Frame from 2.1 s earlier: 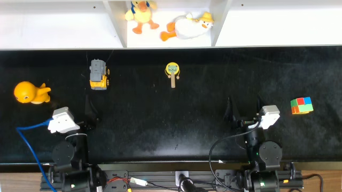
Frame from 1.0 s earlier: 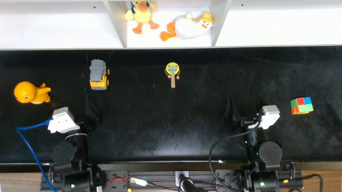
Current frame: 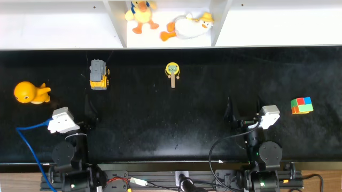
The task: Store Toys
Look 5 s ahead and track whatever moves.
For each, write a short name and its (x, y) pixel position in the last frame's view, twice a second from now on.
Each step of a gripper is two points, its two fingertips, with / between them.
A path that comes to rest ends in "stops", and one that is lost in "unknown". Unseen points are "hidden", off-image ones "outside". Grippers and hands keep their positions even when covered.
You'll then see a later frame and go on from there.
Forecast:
orange rubber duck: (32, 93) (32, 93) (32, 93) (32, 93) (32, 93) (32, 93) (32, 93) (32, 94) (32, 96) (30, 95) (26, 79)
left gripper: (57, 101)/(87, 94) (34, 89)/(61, 80) (10, 77)/(35, 66) (1, 80)/(22, 72) (1, 92)/(21, 87) (7, 94)/(30, 90) (13, 94)/(34, 90) (19, 93)/(38, 90) (25, 95)/(37, 90) (23, 92)/(32, 88) (19, 77)/(28, 73)

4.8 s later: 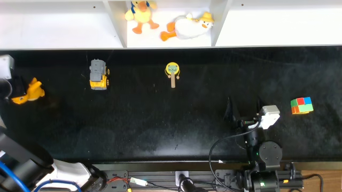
orange rubber duck: (27, 92) (26, 59) (35, 43) (36, 38) (36, 34) (37, 30) (37, 27) stops
left gripper: (19, 90)/(28, 85) (19, 59)/(28, 54) (28, 43)/(38, 39) (29, 39)/(39, 34) (32, 34)/(41, 30) (33, 32)/(43, 28) (35, 30)/(45, 26) (29, 31)/(50, 25) (28, 32)/(51, 25) (24, 29)/(46, 23) (21, 30)/(44, 24)

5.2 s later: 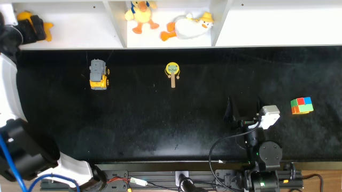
grey and yellow toy truck: (99, 75) (99, 75) (99, 75) (99, 75) (99, 75) (99, 75) (99, 75) (100, 76) (95, 66) (88, 42) (89, 36)
left gripper: (21, 31)/(44, 26) (27, 52)/(51, 47) (51, 68)/(75, 66) (75, 76)/(98, 75) (84, 79)/(107, 78) (90, 80)/(112, 80) (92, 80)/(110, 80) (92, 80)/(108, 80) (88, 71)/(103, 71) (82, 49)/(98, 49) (83, 44)/(99, 44)

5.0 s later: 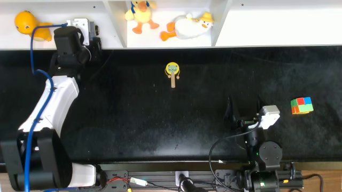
left gripper: (83, 44)/(99, 44) (82, 43)/(102, 43) (81, 43)/(105, 42) (76, 60)/(101, 59) (70, 82)/(96, 80) (68, 95)/(94, 92) (68, 93)/(95, 90) (65, 92)/(95, 87) (67, 100)/(97, 94) stops

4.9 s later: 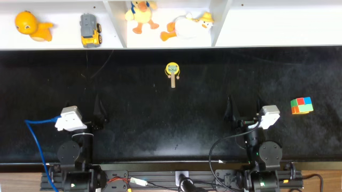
right gripper: (229, 95)/(258, 95) (229, 95)/(258, 95) (232, 95)/(248, 97) (223, 102)/(236, 97) (211, 83)/(225, 84) (171, 87)/(193, 86) (162, 85)/(185, 83) (160, 82)/(182, 79) (161, 81)/(181, 78) (166, 81)/(178, 79) (170, 81)/(175, 79)

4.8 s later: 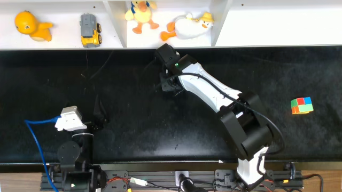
yellow rattle drum: hidden hidden hidden hidden (241, 72) (246, 45) (246, 32) (244, 23) (240, 22) stops
right gripper: (170, 81)/(175, 79) (170, 81)/(175, 79) (174, 85)/(178, 84) (208, 85)/(213, 85) (237, 80)/(242, 80) (243, 55)/(247, 55) (242, 44)/(246, 44) (240, 36)/(244, 37) (234, 33)/(248, 35) (240, 42)/(262, 46) (278, 69)/(300, 74)

